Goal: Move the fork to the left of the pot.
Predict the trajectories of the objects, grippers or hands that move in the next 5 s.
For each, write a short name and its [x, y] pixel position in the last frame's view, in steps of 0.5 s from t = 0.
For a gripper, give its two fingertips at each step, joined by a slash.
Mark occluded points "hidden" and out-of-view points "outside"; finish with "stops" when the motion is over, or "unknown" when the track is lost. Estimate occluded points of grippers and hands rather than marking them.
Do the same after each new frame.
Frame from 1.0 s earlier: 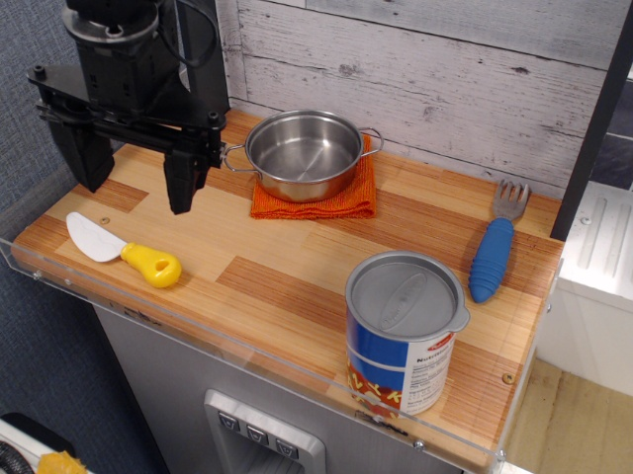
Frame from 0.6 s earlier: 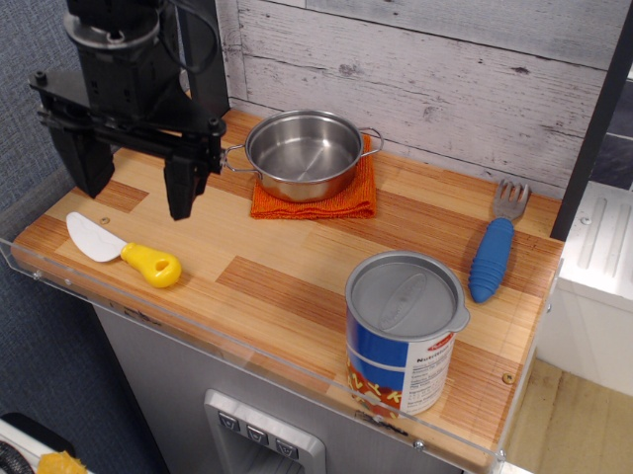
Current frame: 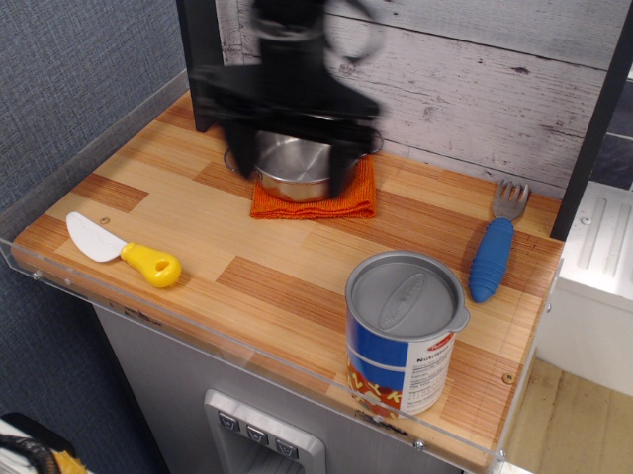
blue-handled fork: [497, 240] [497, 240] [497, 240] [497, 240] [497, 240] [464, 215] [408, 168] [268, 129] [193, 115] [180, 133] [185, 142]
black robot gripper: [245, 176]/[336, 196] [386, 195]/[469, 214] [451, 227]/[528, 248] [458, 244]/[521, 262] [472, 255]/[513, 268] [438, 231]/[479, 243] [384, 183]/[424, 196] [244, 145]/[283, 158] [169, 130]/[205, 144] [157, 147]/[188, 161] [163, 153]/[192, 166]

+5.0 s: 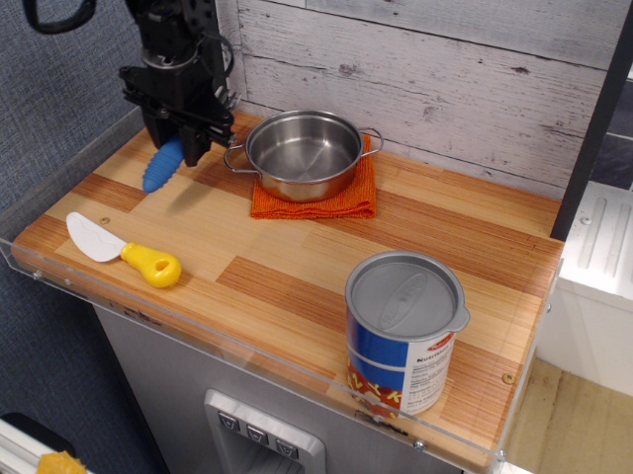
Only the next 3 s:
blue-handled fork: [185, 142] [178, 159] [170, 175] stops
black robot gripper: [163, 153]/[192, 166] [152, 166]/[182, 179] [140, 179]/[173, 192] [120, 165]/[169, 186] [107, 141]/[162, 164] [136, 110]/[198, 132] [198, 61]/[264, 80]

